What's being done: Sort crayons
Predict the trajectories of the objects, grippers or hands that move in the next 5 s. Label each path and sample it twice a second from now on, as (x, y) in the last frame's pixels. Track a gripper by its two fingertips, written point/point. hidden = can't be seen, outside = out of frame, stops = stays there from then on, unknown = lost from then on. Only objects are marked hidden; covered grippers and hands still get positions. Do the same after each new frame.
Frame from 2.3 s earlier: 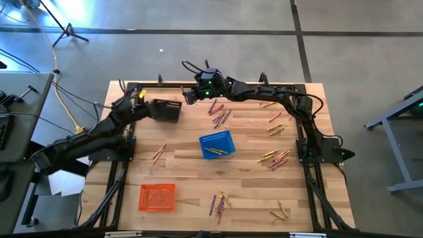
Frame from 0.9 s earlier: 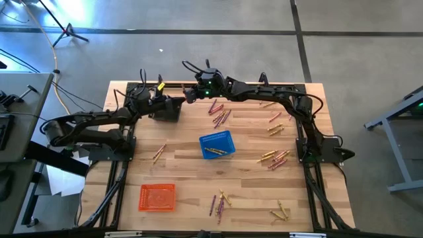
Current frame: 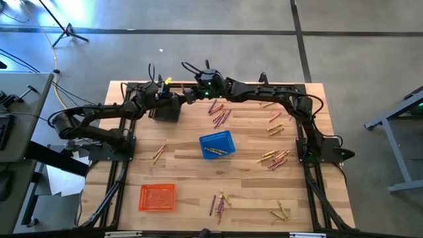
pink crayon: (184, 93) (180, 101) (176, 110) (174, 113) stops
pink crayon: (262, 99) (262, 99) (262, 99) (262, 99) (262, 99) (262, 99) (262, 98) (260, 98) (236, 91) (208, 88) (198, 90)
robot's left gripper: (192, 97)/(192, 97) (175, 97)/(175, 97) (164, 105)/(166, 105) (171, 98)/(173, 99) (172, 94)/(173, 95) (171, 90)/(172, 90) (169, 84)/(170, 85) (168, 84)/(170, 84) (168, 83)/(170, 84) (172, 87)/(172, 88) (179, 92)/(179, 94)
robot's right gripper: (185, 92)/(186, 92) (193, 93)/(197, 91) (206, 104)/(210, 102) (231, 111)/(236, 108) (252, 93)/(257, 92) (258, 102)/(263, 102) (258, 100)/(263, 100) (259, 98)/(260, 98) (241, 94)/(241, 94) (205, 92)/(205, 92) (198, 96)/(199, 96)

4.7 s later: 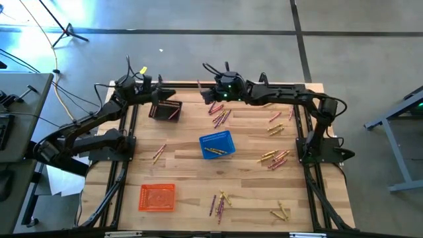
pink crayon: (200, 89) (197, 91) (193, 93) (189, 95) (188, 96) (187, 98) (182, 96) (167, 108) (167, 114) stops
robot's left gripper: (176, 92)/(177, 93) (180, 91)/(180, 93) (184, 95)/(185, 97) (186, 94)/(186, 97) (195, 95)/(195, 98) (194, 95)/(194, 96) (187, 92)/(187, 92) (169, 101)/(170, 102) (169, 97)/(171, 98) (175, 86)/(177, 88) (174, 80)/(176, 82)
robot's right gripper: (202, 94)/(202, 94) (194, 96)/(195, 96) (192, 96)/(192, 96) (190, 99)/(191, 99) (189, 101)/(189, 101) (189, 102)/(189, 102) (191, 104)/(192, 103) (204, 105)/(206, 104) (235, 111)/(237, 110) (263, 118)/(266, 118) (270, 124)/(273, 124)

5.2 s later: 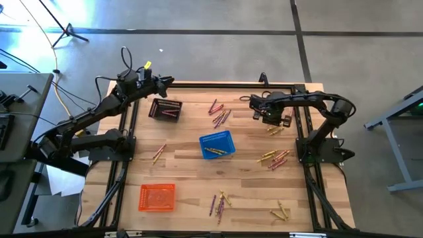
pink crayon: hidden hidden (277, 118) (277, 119) (278, 119) (278, 120) (278, 120) (274, 114) (251, 90) (236, 92) (220, 94)
robot's left gripper: (172, 77)/(174, 78) (168, 73)/(170, 74) (167, 73)/(169, 73) (165, 71)/(167, 72) (165, 72)/(168, 73) (165, 72)/(168, 73) (165, 72)/(168, 73) (165, 72)/(168, 73) (174, 74)/(176, 75) (193, 83)/(193, 84) (202, 90)/(202, 93)
robot's right gripper: (270, 123)/(272, 124) (273, 114)/(276, 115) (273, 115)/(274, 117) (270, 107)/(272, 109) (280, 113)/(283, 114) (279, 116)/(281, 117) (279, 119)/(281, 120) (279, 118)/(280, 118) (250, 83)/(250, 83) (230, 81)/(231, 81) (215, 94)/(215, 93)

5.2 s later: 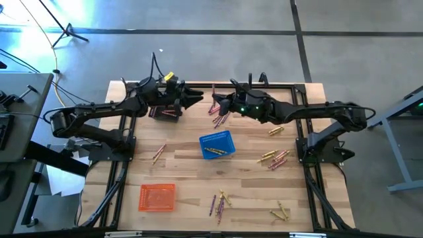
pink crayon: (213, 95) (209, 100) (208, 101) (208, 101) (205, 104) (201, 104) (183, 104) (168, 104) (164, 107) stops
robot's left gripper: (204, 93)/(203, 97) (204, 93)/(204, 97) (205, 93)/(205, 97) (206, 93)/(206, 97) (207, 95)/(207, 98) (207, 97)/(207, 97) (200, 90)/(200, 90) (165, 98)/(165, 98) (163, 100)/(163, 101) (164, 101)/(166, 103) (172, 95)/(174, 97)
robot's right gripper: (214, 96)/(214, 96) (208, 101)/(208, 101) (208, 101)/(208, 101) (207, 102)/(207, 102) (205, 102)/(205, 102) (204, 102)/(205, 102) (204, 104)/(207, 101) (209, 102)/(213, 100) (218, 106)/(222, 104) (228, 109)/(233, 108) (261, 114)/(267, 114)

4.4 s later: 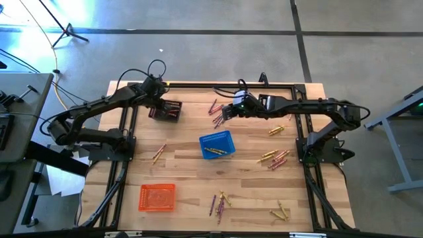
yellow crayon: hidden hidden hidden hidden (270, 104) (270, 104) (271, 106) (254, 116) (225, 132) (216, 139) (213, 139)
robot's left gripper: (163, 102)/(165, 103) (170, 96)/(173, 99) (177, 94)/(180, 96) (180, 89)/(183, 91) (181, 88)/(183, 90) (181, 88)/(183, 90) (181, 86)/(184, 88) (181, 86)/(184, 88) (184, 89)/(186, 91) (187, 94)/(189, 96) (189, 98)/(191, 100)
robot's right gripper: (226, 109)/(231, 107) (257, 113)/(263, 113) (262, 107)/(267, 109) (271, 102)/(275, 106) (272, 99)/(275, 104) (268, 104)/(271, 108) (271, 109)/(271, 109) (249, 102)/(250, 102) (226, 134)/(226, 134) (216, 141)/(216, 140) (217, 143)/(218, 141)

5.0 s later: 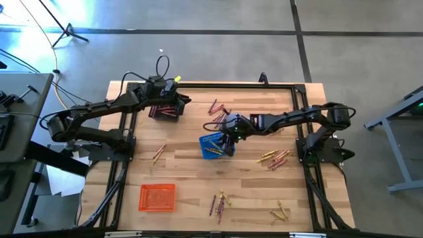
robot's left gripper: (189, 98)/(191, 100) (190, 95)/(192, 97) (191, 92)/(193, 94) (190, 89)/(192, 91) (190, 84)/(193, 85) stops
robot's right gripper: (217, 143)/(218, 141) (230, 136)/(231, 134) (269, 133)/(269, 130) (281, 139)/(280, 136) (275, 133)/(273, 131) stops

